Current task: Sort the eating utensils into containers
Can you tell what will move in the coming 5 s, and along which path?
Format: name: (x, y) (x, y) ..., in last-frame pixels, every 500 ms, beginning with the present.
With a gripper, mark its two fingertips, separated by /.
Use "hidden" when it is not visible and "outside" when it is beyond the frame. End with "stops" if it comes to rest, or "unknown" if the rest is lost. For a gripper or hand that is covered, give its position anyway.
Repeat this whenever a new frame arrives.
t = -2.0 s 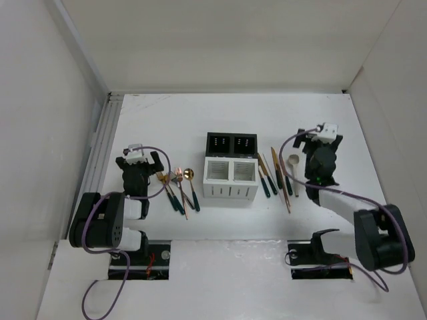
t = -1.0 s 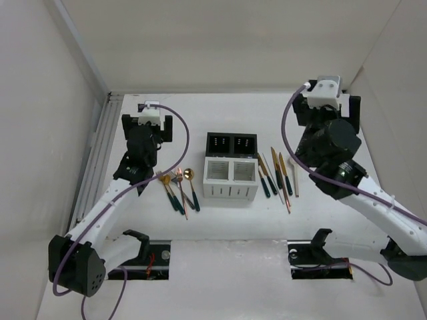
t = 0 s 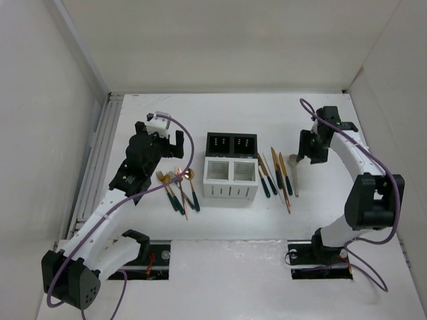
beige spoon: (294, 171) (294, 171) (298, 169) (280, 125) (256, 121) (249, 133) stops
gold knife with green handle: (286, 175) (286, 175) (286, 175) (286, 175) (286, 175) (286, 175) (286, 175) (286, 175) (286, 175) (287, 157) (285, 118)
robot's left gripper: (157, 131)/(183, 138) (156, 128)/(182, 135) (154, 128)/(180, 135) (154, 128)/(180, 135) (156, 129)/(182, 136) (156, 129)/(181, 136) (154, 130)/(180, 135) (152, 140)/(176, 138) (152, 144)/(176, 140) (150, 142)/(174, 138) (149, 142)/(174, 138)
robot's right gripper: (297, 160)/(310, 162) (294, 168)/(307, 170) (297, 172)/(297, 172) (276, 121)/(277, 121) (246, 125)/(248, 125) (238, 125)/(257, 125) (288, 118)/(294, 119) (292, 173)/(296, 174) (286, 180)/(291, 181) (290, 180)/(290, 180) (280, 125)/(281, 125)

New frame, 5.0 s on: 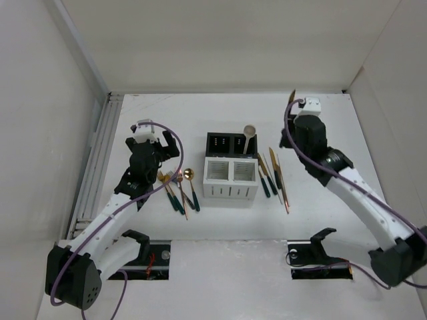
gold knife with green handle: (288, 118) (216, 116) (218, 133) (213, 135) stops
white chopstick: (283, 180) (283, 180) (283, 180) (283, 180) (283, 180) (283, 180) (283, 180) (284, 178) (278, 156) (255, 147) (253, 158)
robot's right gripper: (285, 131)/(286, 131) (219, 123)/(220, 122) (212, 132)/(222, 129) (227, 108)/(252, 103) (291, 173)/(292, 173) (283, 182)/(285, 182) (283, 178)/(285, 179) (286, 177)/(286, 177) (275, 126)/(275, 126) (251, 146)/(251, 146) (245, 155)/(260, 151)

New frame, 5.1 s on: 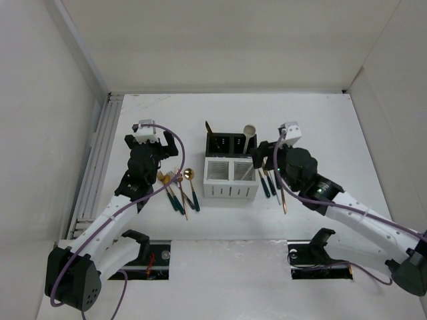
copper knife: (282, 187) (282, 187) (282, 187) (284, 182) (296, 160) (285, 107) (245, 113) (217, 119) (209, 125) (210, 132) (210, 132)
robot's left gripper: (147, 138)/(172, 136) (147, 139)/(172, 137) (147, 139)/(172, 137) (147, 138)/(173, 137) (148, 138)/(173, 136) (148, 138)/(174, 137) (149, 140)/(174, 138) (149, 140)/(175, 139) (151, 140)/(176, 139) (151, 140)/(176, 138) (172, 153)/(183, 151)
robot's right gripper: (251, 148)/(267, 145) (286, 177)/(290, 177) (280, 195)/(285, 196) (281, 190)/(281, 190) (302, 167)/(302, 167) (266, 110)/(266, 110) (233, 114)/(233, 114) (213, 134)/(213, 134) (210, 135)/(213, 132) (215, 126)/(236, 116) (228, 122)/(247, 117)

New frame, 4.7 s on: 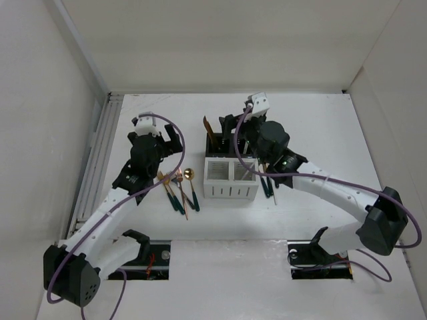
gold spoon with green handle: (192, 188) (192, 188) (192, 188) (193, 188) (192, 187) (190, 184) (189, 171) (188, 121) (222, 102) (246, 117) hidden
robot's left gripper: (153, 139)/(177, 135) (181, 167)/(190, 165) (189, 197)/(196, 196) (193, 198)/(199, 198) (193, 198)/(197, 197) (191, 194)/(193, 194) (191, 177)/(193, 176) (179, 133)/(182, 133) (235, 113)/(238, 114) (244, 128)/(246, 129) (238, 134)/(249, 138)
robot's right gripper: (220, 117)/(242, 109) (233, 127)/(253, 125) (250, 143)/(269, 143) (265, 150)/(284, 151) (270, 152)/(290, 154) (273, 152)/(293, 155) (275, 152)/(294, 154) (278, 148)/(297, 150) (279, 151)/(299, 153) (284, 154)/(303, 156) (286, 156)/(312, 159)

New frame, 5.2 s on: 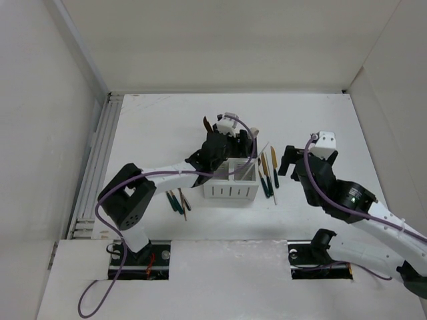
gold knife with green handle: (275, 167) (275, 167) (275, 167) (275, 167) (277, 166) (286, 128) (268, 101) (219, 117) (214, 131) (212, 134) (211, 134)
robot's left gripper: (235, 135)/(251, 139) (216, 102)/(235, 105) (156, 121)/(176, 120) (147, 138)/(166, 134) (146, 140)/(164, 135) (145, 140)/(164, 135) (145, 141)/(163, 136) (144, 143)/(162, 137) (145, 144)/(163, 139) (162, 162)/(171, 160) (183, 186)/(185, 186)
robot's right gripper: (283, 156)/(310, 159) (297, 116)/(314, 120) (278, 163)/(290, 164) (274, 170)/(282, 170) (274, 173)/(276, 173) (285, 152)/(287, 152) (239, 103)/(240, 103) (216, 129)/(217, 128) (211, 138)/(221, 134) (214, 120)/(230, 115) (238, 120)/(256, 116)

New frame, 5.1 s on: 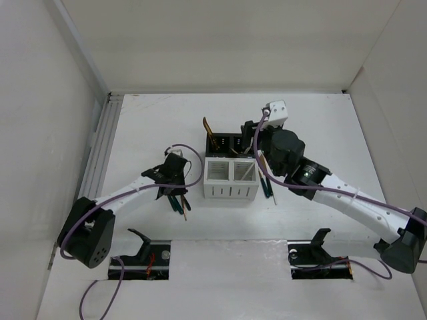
copper fork: (181, 191) (182, 190) (186, 186) (190, 170) (195, 142) (207, 136) (213, 145) (212, 152) (209, 161) stops
robot's left gripper: (181, 190)/(183, 190) (180, 195)/(182, 195) (185, 192)/(187, 192) (190, 184)/(191, 184) (192, 144)/(193, 144) (210, 144)/(212, 144) (212, 145)/(214, 146) (207, 150)/(217, 153) (194, 130)/(208, 132) (175, 158)/(189, 157) (168, 159)/(182, 156)
robot's right gripper: (242, 125)/(260, 120) (248, 125)/(268, 120) (259, 125)/(281, 121) (261, 125)/(282, 121) (259, 122)/(280, 118) (262, 121)/(284, 118) (264, 122)/(286, 119) (259, 121)/(284, 117) (292, 132)/(299, 132) (278, 170)/(286, 170) (266, 176)/(272, 176)

